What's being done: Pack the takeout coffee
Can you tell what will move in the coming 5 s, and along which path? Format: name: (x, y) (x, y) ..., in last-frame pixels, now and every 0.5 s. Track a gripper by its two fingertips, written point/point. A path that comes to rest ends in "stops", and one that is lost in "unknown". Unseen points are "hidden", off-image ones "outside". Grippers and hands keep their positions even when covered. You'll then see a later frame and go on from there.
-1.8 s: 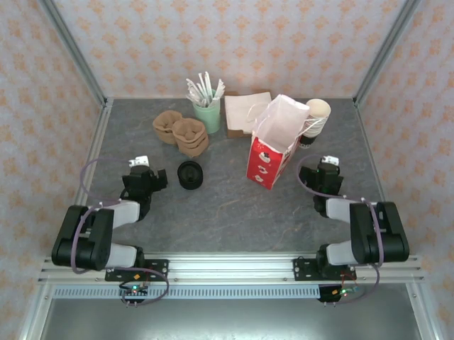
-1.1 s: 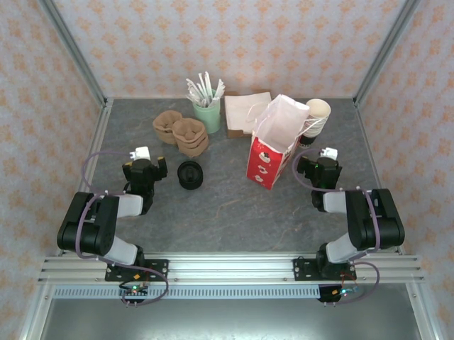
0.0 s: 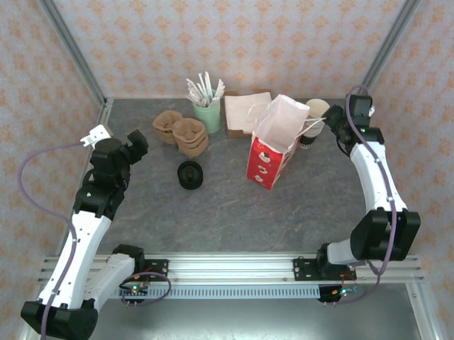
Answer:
green paper cup: (316, 114) (316, 114) (316, 114) (315, 114) (315, 113) (318, 106) (336, 98) (327, 153) (287, 185) (248, 202) (235, 198)
robot's left gripper: (108, 150)/(134, 134) (112, 152)/(138, 137) (111, 151)/(137, 137) (109, 152)/(135, 137) (110, 152)/(135, 137) (112, 151)/(137, 137) (117, 148)/(144, 136) (144, 157)/(168, 149) (159, 176)/(179, 169) (165, 177)/(179, 172) (171, 178)/(181, 175)
robot's right gripper: (331, 116)/(345, 129) (328, 111)/(339, 120) (325, 110)/(334, 117) (325, 111)/(332, 116) (326, 113)/(327, 114) (331, 109)/(331, 109) (352, 98)/(352, 99) (349, 156)/(350, 156) (303, 198)/(303, 198) (254, 195)/(254, 195) (231, 187)/(231, 187)

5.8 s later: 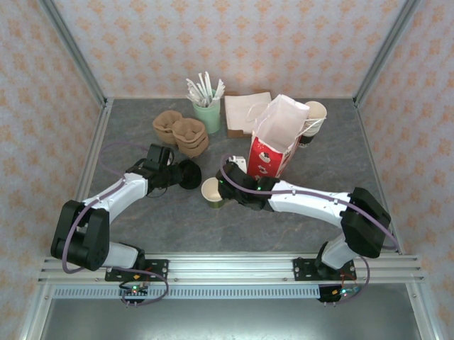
black cup lid: (189, 172) (190, 168) (191, 163) (197, 161) (204, 160) (211, 159) (229, 164) (232, 169) (231, 174) (231, 174) (223, 175)
robot's left gripper: (176, 176)/(179, 175) (174, 170)/(176, 169) (180, 164)/(182, 163) (185, 168)/(187, 167) (188, 167)/(190, 166) (183, 160)/(199, 164) (200, 157)/(214, 175) (214, 168)/(222, 188) (220, 175)/(224, 186) (222, 178)/(224, 185) (222, 179)/(223, 181)
robot's right gripper: (223, 184)/(229, 184) (218, 174)/(226, 174) (205, 163)/(213, 163) (204, 165)/(213, 166) (207, 167)/(212, 167) (222, 160)/(223, 160) (243, 163)/(243, 163) (246, 167)/(247, 167) (245, 172)/(246, 172) (245, 172)/(245, 173) (243, 165)/(250, 170)

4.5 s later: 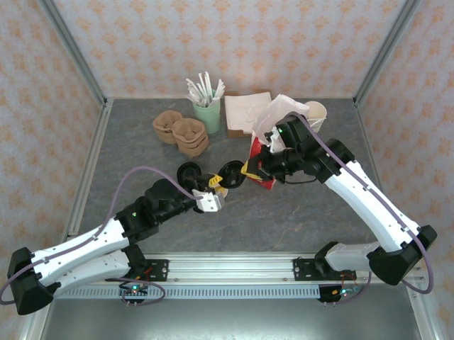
black cup lid: (231, 174) (223, 175) (215, 175) (209, 178) (210, 189) stops
robot's left gripper: (222, 178)/(224, 185) (222, 179)/(223, 181) (203, 171)/(204, 172) (199, 186)/(201, 186) (202, 191)/(204, 191) (202, 194)/(204, 193) stops
robot's right gripper: (245, 172)/(245, 173) (243, 165)/(251, 170) (253, 164)/(262, 169) (235, 188)/(244, 192) (230, 185)/(239, 190) (225, 181)/(236, 186) (219, 180)/(229, 185) stops

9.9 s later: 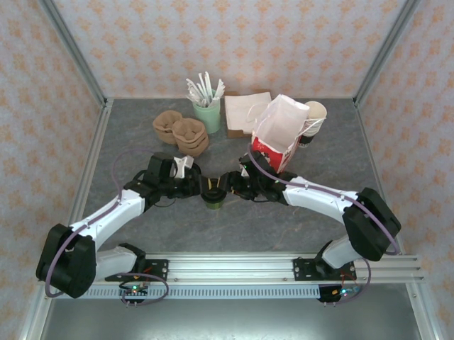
brown pulp cup carrier: (179, 128) (179, 128) (179, 128) (179, 128) (179, 128) (179, 128) (179, 128) (180, 128) (179, 127) (174, 113) (187, 101)
robot's left gripper: (201, 189)/(211, 186) (192, 185)/(207, 183) (190, 174)/(207, 172) (170, 146)/(189, 138) (164, 142)/(175, 130) (162, 134)/(168, 126) (161, 132)/(165, 124) (161, 127)/(163, 124) (161, 122)/(162, 120) (155, 107)/(155, 106) (165, 87)/(166, 87)
robot's right gripper: (220, 185)/(230, 190) (221, 185)/(233, 190) (223, 182)/(236, 186) (221, 161)/(235, 164) (228, 151)/(241, 155) (229, 150)/(242, 153) (229, 150)/(242, 153) (231, 151)/(243, 154) (231, 151)/(244, 154) (231, 148)/(244, 151) (244, 132)/(254, 134)

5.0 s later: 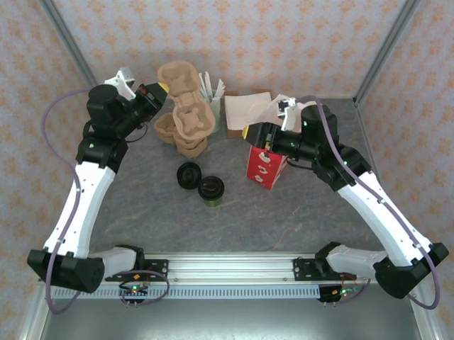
brown pulp cup carrier: (187, 101) (199, 109) (212, 117) (221, 123) (226, 125) (227, 136) (228, 143) (228, 143) (229, 142) (229, 139) (231, 138)
robot's left gripper: (165, 87)/(165, 87) (188, 99)/(188, 99) (199, 102)/(199, 102) (201, 103)/(203, 102) (201, 113)/(215, 129) (224, 126)/(232, 151) (227, 131)/(233, 154) (229, 135)/(233, 150) (229, 136)/(232, 147) (229, 132)/(233, 143) (232, 132)/(235, 142)
robot's right gripper: (244, 132)/(254, 134) (241, 140)/(246, 137) (237, 147)/(241, 143) (239, 148)/(239, 148) (247, 145)/(247, 145) (246, 156)/(246, 156) (246, 161)/(246, 161) (246, 161)/(246, 161) (247, 159)/(253, 157) (298, 135)/(315, 139) (293, 134)/(312, 144)

